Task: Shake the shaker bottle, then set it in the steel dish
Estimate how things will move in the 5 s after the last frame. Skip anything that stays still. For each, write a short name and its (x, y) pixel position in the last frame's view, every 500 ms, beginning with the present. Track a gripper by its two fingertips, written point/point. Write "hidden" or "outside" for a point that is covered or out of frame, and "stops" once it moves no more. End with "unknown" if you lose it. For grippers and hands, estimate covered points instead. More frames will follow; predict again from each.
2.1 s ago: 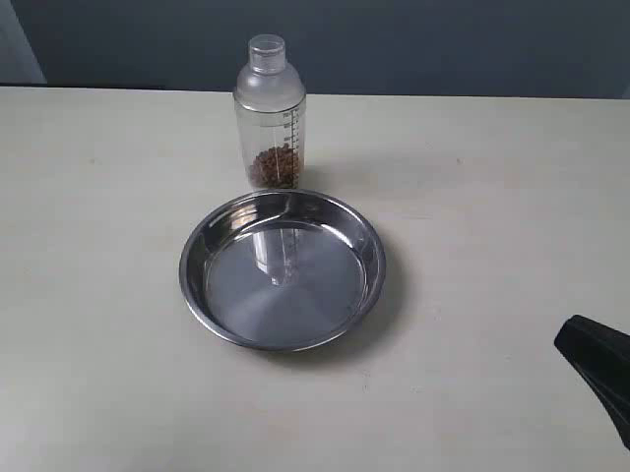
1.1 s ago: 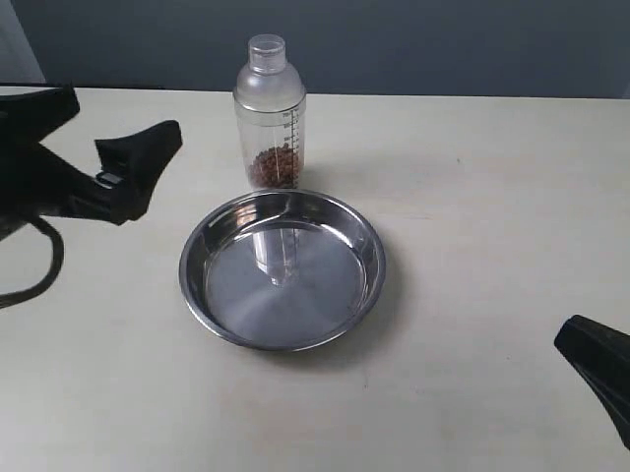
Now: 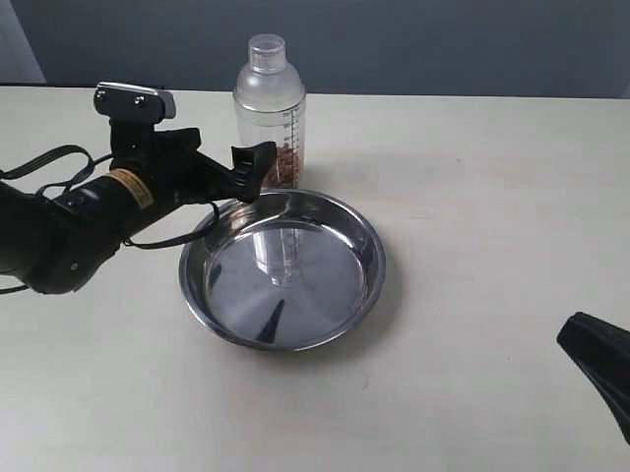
clear shaker bottle: (271, 120) (271, 120) (271, 120) (271, 119) (269, 116) (282, 117) (276, 107) (270, 105) (264, 124) (264, 146) (268, 139)
robot's left gripper: (190, 128)/(261, 135) (210, 133)/(277, 141) (232, 117)/(296, 126) (239, 120)/(302, 128) (246, 119)/(300, 123) (257, 121)/(313, 130) (253, 120)/(309, 124) (233, 121)/(295, 126) (234, 125)/(306, 137) (213, 140)/(291, 148) (247, 151)/(321, 172)
robot's right gripper: (610, 449)/(610, 449) outside outside outside outside stops

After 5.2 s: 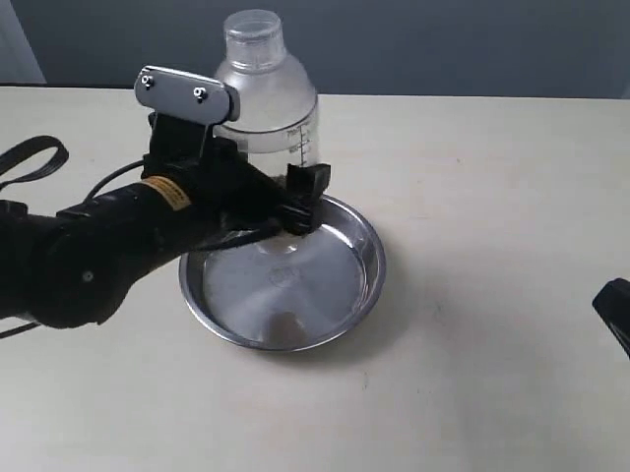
clear shaker bottle: (270, 137) (244, 147) (246, 148) (270, 135) (273, 126) (258, 133) (262, 145) (262, 148) (231, 134) (253, 148) (265, 160)
robot's left gripper: (230, 144)/(308, 154) (268, 143)/(340, 176) (249, 169)/(319, 196) (233, 163)/(305, 183) (235, 179)/(307, 198) (249, 144)/(321, 162) (224, 163)/(297, 177) (196, 164)/(272, 176) (197, 136)/(278, 154) (227, 163)/(303, 174) (247, 132)/(325, 148)

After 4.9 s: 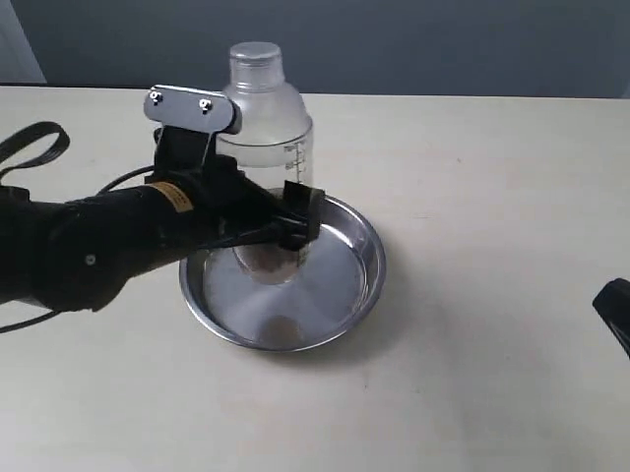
clear shaker bottle: (266, 163) (264, 147) (262, 131) (265, 155) (257, 177) (279, 88) (283, 115) (299, 132) (301, 123) (286, 138) (277, 137)
robot's left gripper: (237, 166)/(311, 176) (229, 131)/(308, 145) (229, 174)/(305, 188) (229, 128)/(308, 141) (245, 139)/(326, 155) (212, 160)/(291, 172) (246, 156)/(324, 172) (249, 122)/(328, 135) (230, 174)/(305, 184) (258, 154)/(338, 171) (233, 190)/(308, 200)

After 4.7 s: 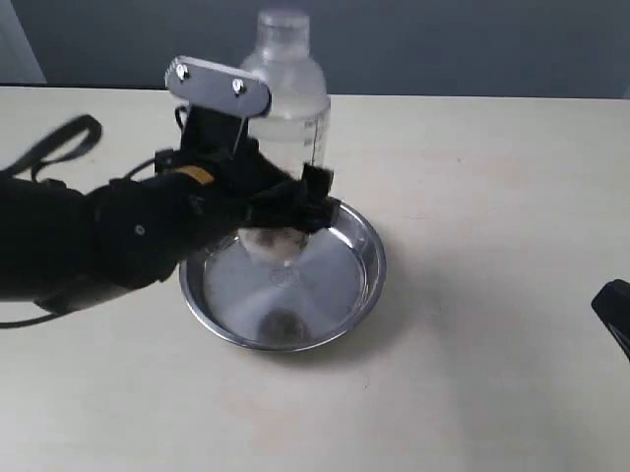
clear shaker bottle: (281, 139) (275, 136) (279, 158) (243, 137) (230, 138) (215, 137) (240, 124) (253, 146) (259, 177) (266, 202) (271, 202)
robot's left gripper: (238, 143)/(317, 157) (233, 155)/(311, 165) (237, 161)/(317, 172) (244, 147)/(327, 161) (214, 147)/(297, 161) (183, 163)/(264, 168) (206, 125)/(287, 128) (225, 151)/(305, 158) (227, 184)/(299, 191) (229, 202)/(298, 209) (236, 200)/(305, 209)

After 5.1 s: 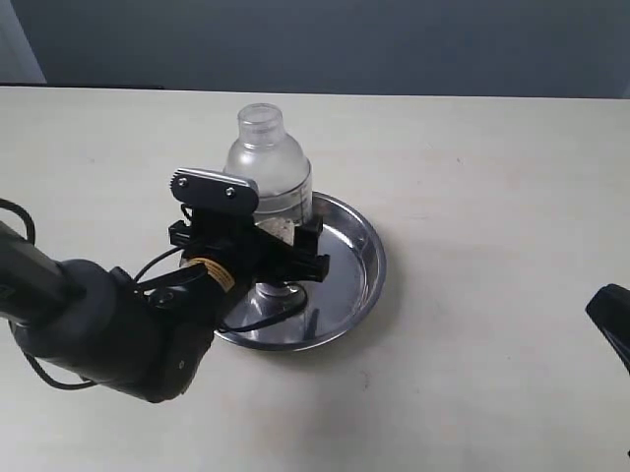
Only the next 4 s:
clear shaker bottle: (272, 202) (279, 211) stops
robot's left gripper: (235, 200)/(304, 209) (237, 198)/(320, 207) (211, 213)/(297, 226) (61, 225)/(146, 215) outside outside/(24, 258) outside outside outside

